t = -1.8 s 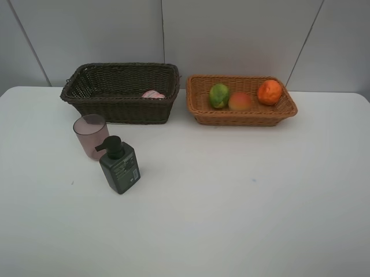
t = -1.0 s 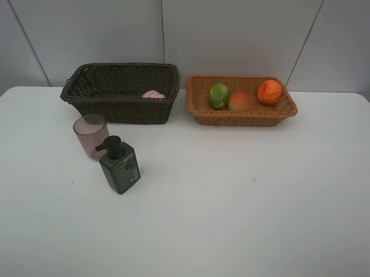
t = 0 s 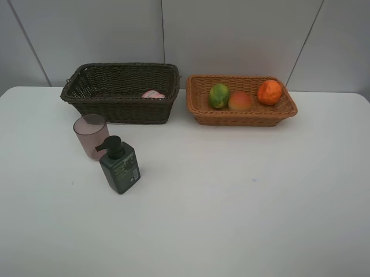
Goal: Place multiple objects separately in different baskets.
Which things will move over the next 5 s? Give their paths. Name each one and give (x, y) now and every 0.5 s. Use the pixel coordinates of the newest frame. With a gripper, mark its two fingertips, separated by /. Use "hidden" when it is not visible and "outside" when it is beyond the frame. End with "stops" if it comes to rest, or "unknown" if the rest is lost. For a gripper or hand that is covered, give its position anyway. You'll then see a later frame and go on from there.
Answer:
translucent pink cup: (92, 137) (92, 137) (92, 137) (92, 137) (92, 137) (92, 137) (92, 137) (92, 136) (88, 130) (77, 116) (68, 72)
black robot gripper: outside (0, 134)/(16, 136) (12, 131)/(33, 133) (33, 126)/(62, 129) (54, 121)/(91, 124) (61, 131)/(96, 133) (70, 137)/(96, 138) (81, 135)/(88, 134) (76, 129)/(83, 128) (64, 115)/(72, 114) (53, 72)/(61, 70)

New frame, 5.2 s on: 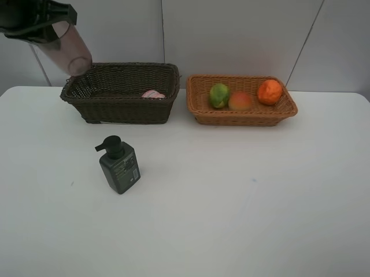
translucent pink cup: (65, 48) (91, 53) (106, 77) (112, 84) (119, 90) (125, 96) (125, 96) (125, 96) (125, 96) hidden (125, 96)
black robot gripper: (49, 48)/(57, 46) (78, 54)/(85, 52) (95, 79)/(102, 77) (91, 75)/(104, 74) (88, 71)/(107, 71) (83, 66)/(109, 66) (63, 39)/(107, 46) (70, 60)/(118, 73) (81, 92)/(126, 109) (92, 118)/(130, 137) (103, 150)/(132, 166)

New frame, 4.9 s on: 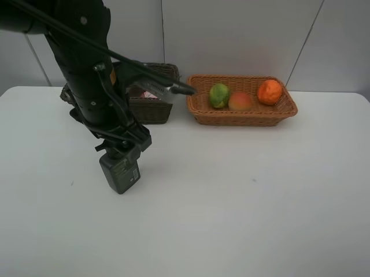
dark green pump bottle: (119, 166) (119, 166) (120, 167) (121, 168) (121, 168) (121, 161) (120, 132) (108, 103) (97, 75) (86, 47) (86, 51)
black robot gripper: (102, 148)/(132, 164) (107, 160)/(133, 176) (110, 166)/(132, 179) (113, 167)/(129, 177) (113, 167)/(129, 176) (112, 160)/(129, 169) (110, 129)/(130, 137) (97, 100)/(120, 105) (85, 72)/(110, 74) (73, 45)/(98, 45) (75, 50)/(98, 50)

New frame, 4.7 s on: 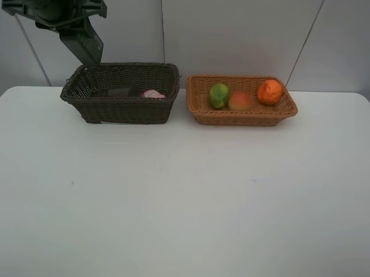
dark green pump bottle: (80, 39) (89, 58) (97, 75) (97, 81) (96, 83) stops
black robot gripper: (68, 36)/(92, 37) (79, 57)/(101, 58) (89, 76)/(109, 77) (87, 77)/(110, 78) (61, 81)/(81, 82) (21, 87)/(34, 88) (0, 89)/(10, 91) outside outside outside outside

